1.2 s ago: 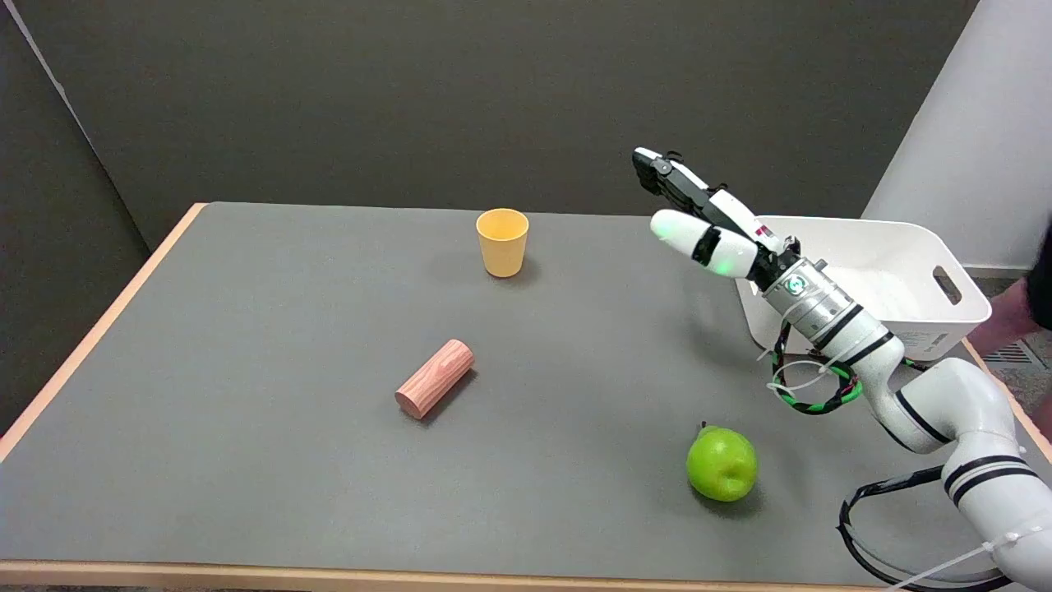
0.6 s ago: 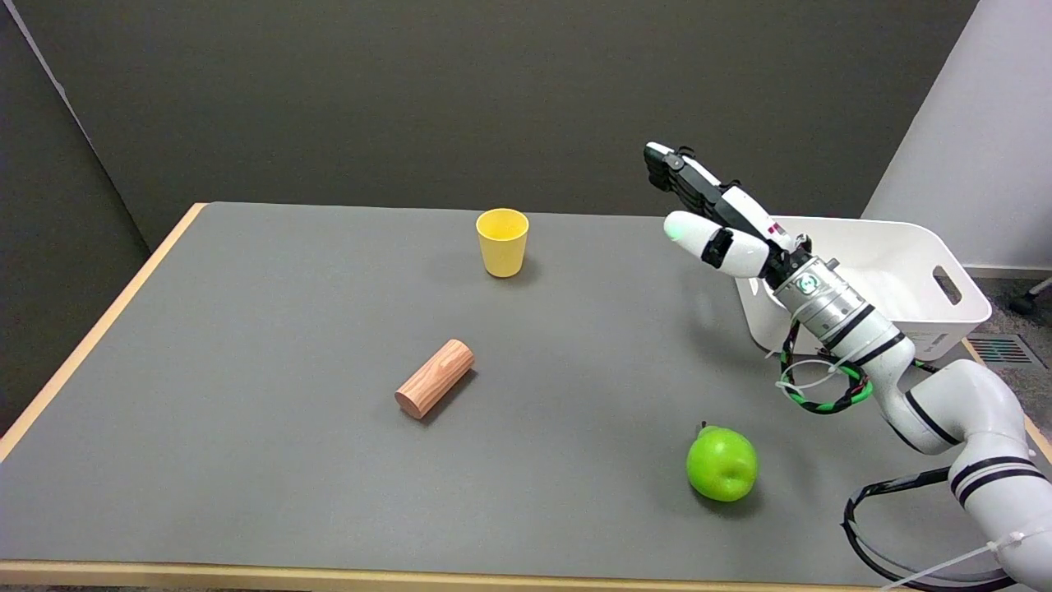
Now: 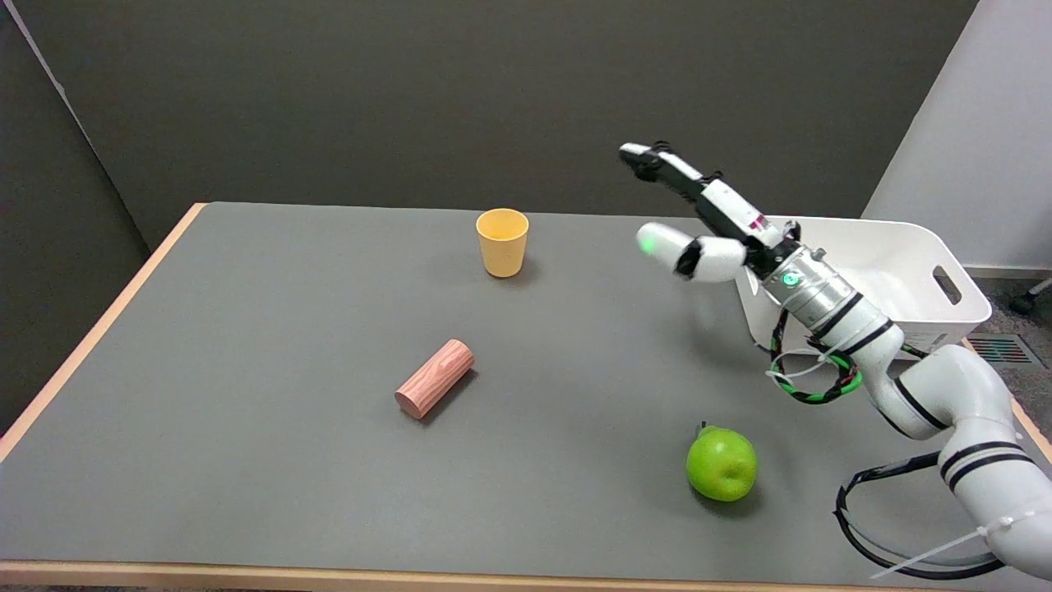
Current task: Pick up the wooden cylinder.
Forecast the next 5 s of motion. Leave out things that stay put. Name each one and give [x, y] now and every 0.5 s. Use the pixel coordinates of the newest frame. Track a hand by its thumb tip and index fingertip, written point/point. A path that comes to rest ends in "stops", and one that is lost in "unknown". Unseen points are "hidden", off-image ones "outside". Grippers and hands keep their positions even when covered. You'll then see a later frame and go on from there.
white five-fingered robot hand: [641, 238]/[623, 151] [572, 291]/[528, 189] [535, 338]/[462, 253] [499, 368]/[419, 302] [471, 388]/[393, 330] [451, 403]/[375, 350] [443, 411]/[376, 364] [453, 401]/[401, 355] [457, 402]/[409, 353] [459, 406]/[413, 355] [449, 417]/[404, 365]

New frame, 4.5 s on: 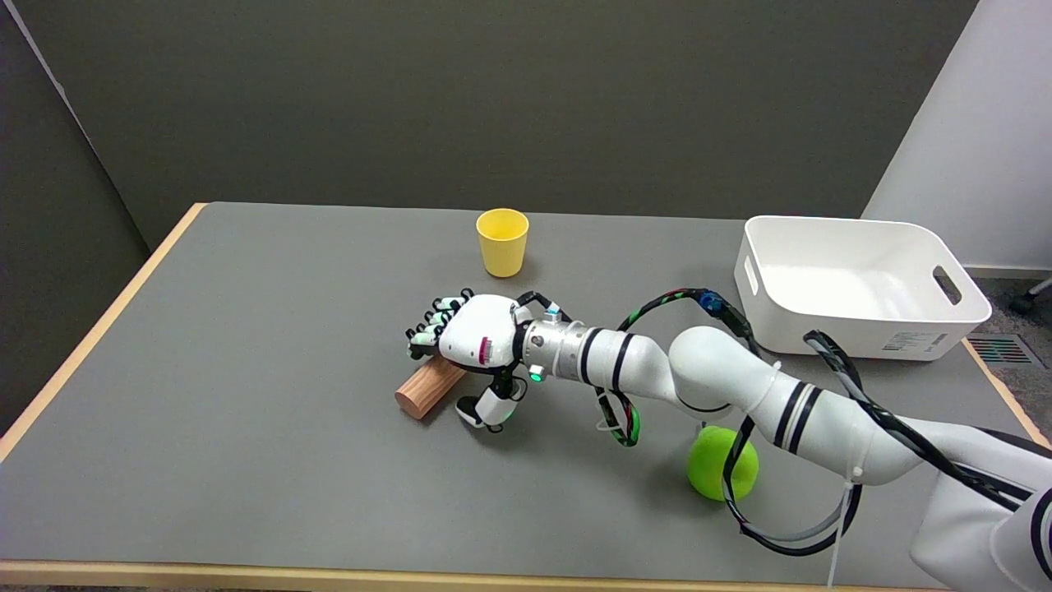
wooden cylinder: [434, 378] [434, 378] [434, 378] [434, 378] [433, 377] [431, 377] [433, 377] [436, 378] [440, 381] [445, 376] [459, 342]
white five-fingered robot hand: [459, 406]/[413, 355] [449, 417]/[404, 365] [440, 424]/[396, 375] [435, 418]/[393, 381] [430, 406]/[393, 381] [429, 406]/[392, 381] [430, 411]/[393, 385] [432, 416]/[394, 390] [429, 422]/[396, 388] [442, 415]/[401, 388] [460, 377]/[413, 368]

